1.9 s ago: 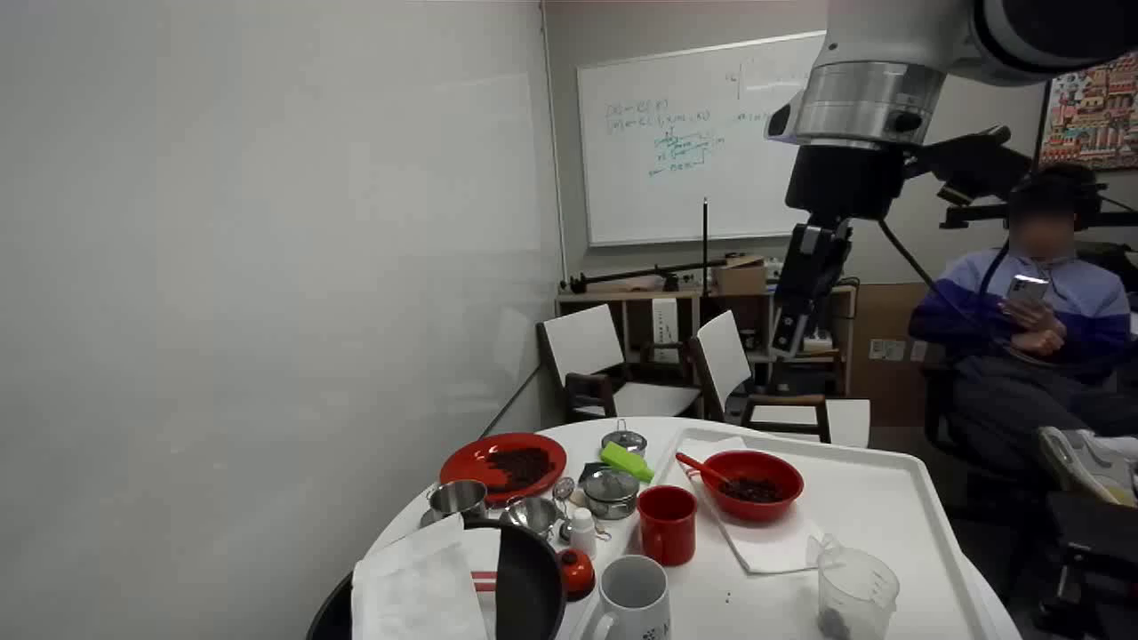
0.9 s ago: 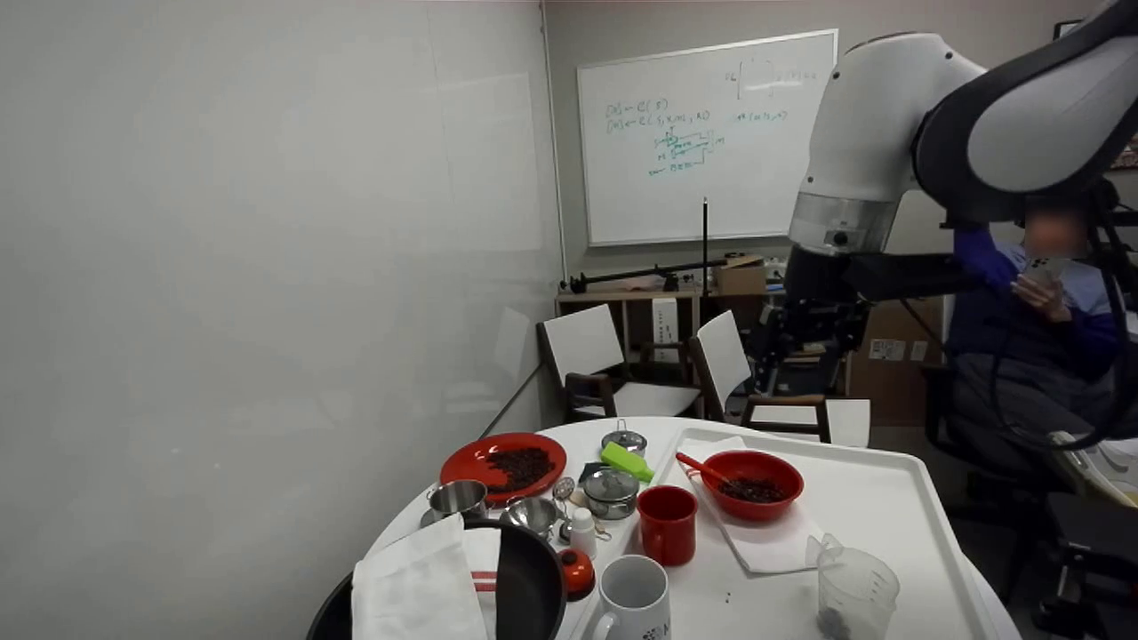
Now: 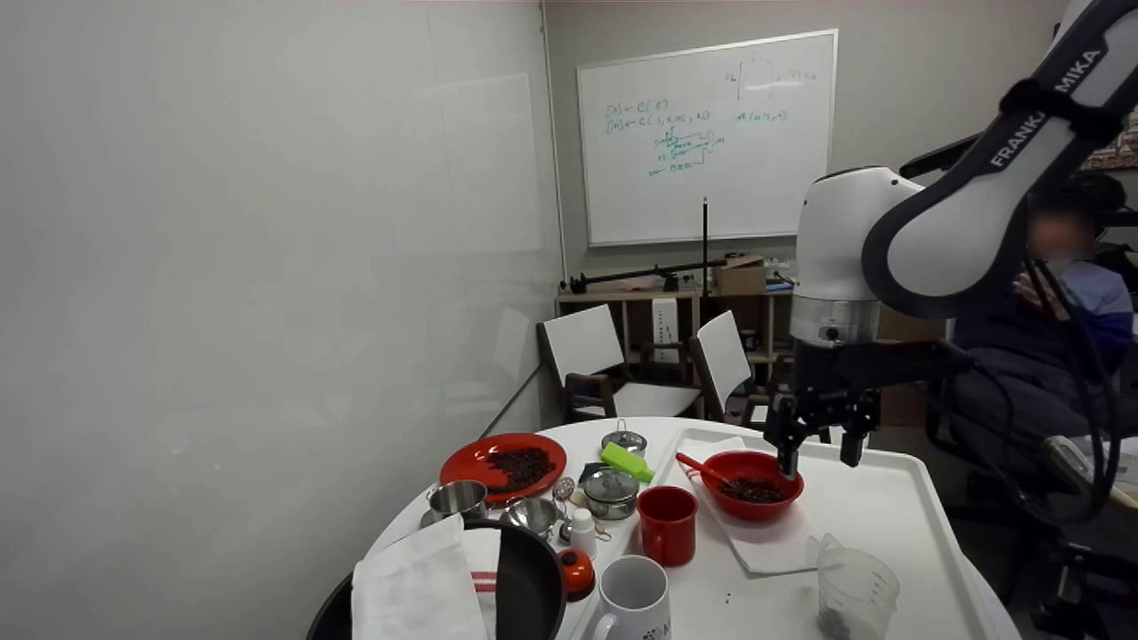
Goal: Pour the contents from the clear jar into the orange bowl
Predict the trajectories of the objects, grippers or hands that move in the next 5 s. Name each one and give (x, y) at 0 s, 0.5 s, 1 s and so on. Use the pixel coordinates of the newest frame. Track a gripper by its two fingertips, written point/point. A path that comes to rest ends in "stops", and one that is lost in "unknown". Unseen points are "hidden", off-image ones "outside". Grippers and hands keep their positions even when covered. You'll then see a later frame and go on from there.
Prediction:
clear plastic measuring jar: (855, 596) (855, 596) (855, 596) (855, 596) (855, 596) (855, 596) (841, 593) (815, 551) (806, 473) (801, 459) (786, 458)
gripper: (844, 464)/(788, 476) (853, 490)/(798, 505) (860, 516)/(807, 536) (850, 523)/(800, 546) (839, 527)/(787, 550) (841, 541)/(796, 557) (823, 550)/(805, 555) (789, 511)/(771, 515) (779, 427)/(764, 432) (776, 417)/(762, 422) (769, 429)/(755, 434)

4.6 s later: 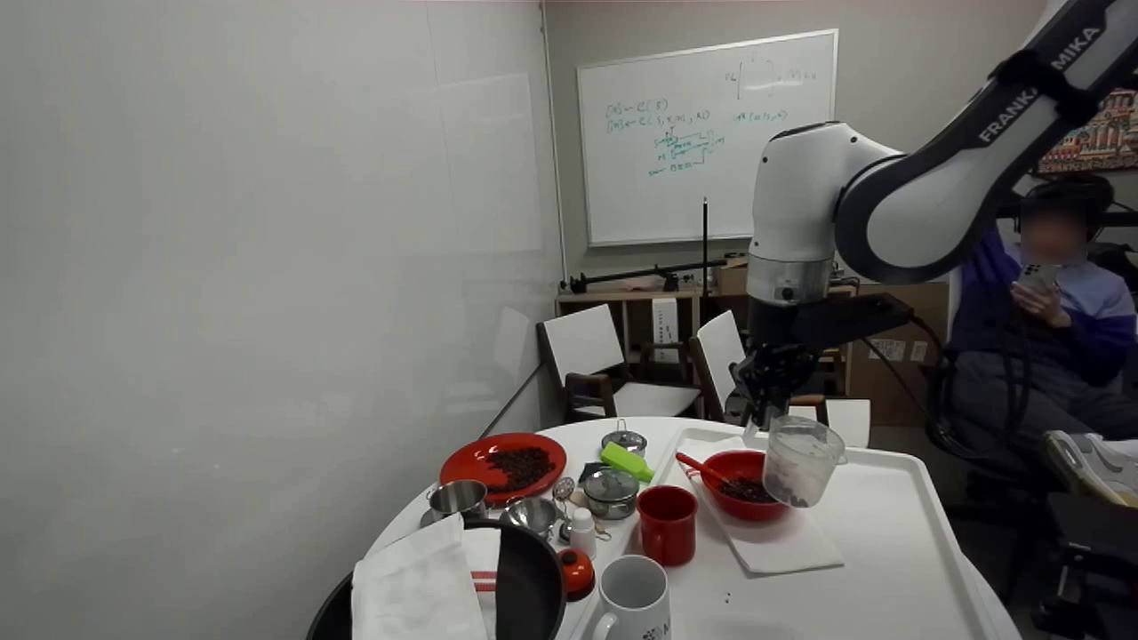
clear plastic measuring jar: (800, 459) (782, 458) (763, 454) (738, 425) (729, 386) (731, 370) hidden hidden hidden (759, 309) (764, 303)
gripper: (774, 420)/(760, 425) (769, 429)/(755, 435) (745, 420)/(730, 425) (728, 395)/(714, 399) (723, 358)/(710, 361) (728, 345)/(714, 349) (743, 343)/(728, 347) (756, 327)/(741, 331) (754, 322)/(739, 326) (763, 304)/(747, 308) (762, 288)/(747, 292)

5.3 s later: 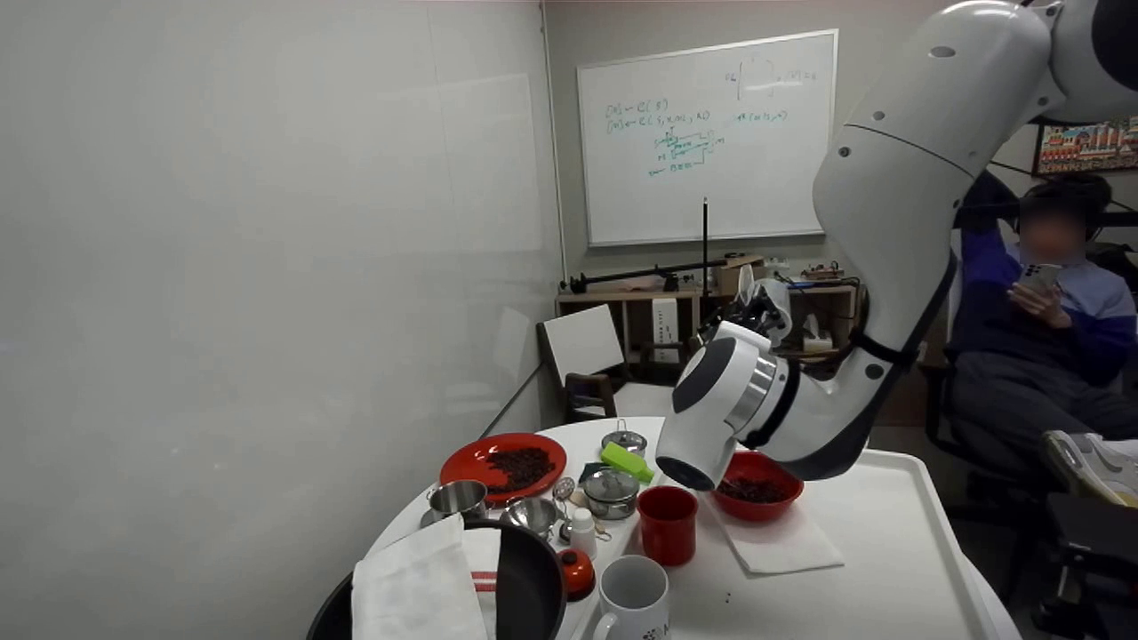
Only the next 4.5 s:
clear plastic measuring jar: (765, 300) (749, 332) hidden hidden (736, 407) (753, 462) (820, 504) (857, 530) (840, 546) (822, 558)
gripper: (757, 289)/(742, 292) (748, 326)/(734, 331) (741, 363)/(728, 368) (732, 347)/(717, 352) (726, 367)/(710, 371) (735, 428)/(719, 431) (798, 489)/(782, 495) (829, 489)/(815, 498) (816, 506)/(802, 514) (792, 530)/(776, 537)

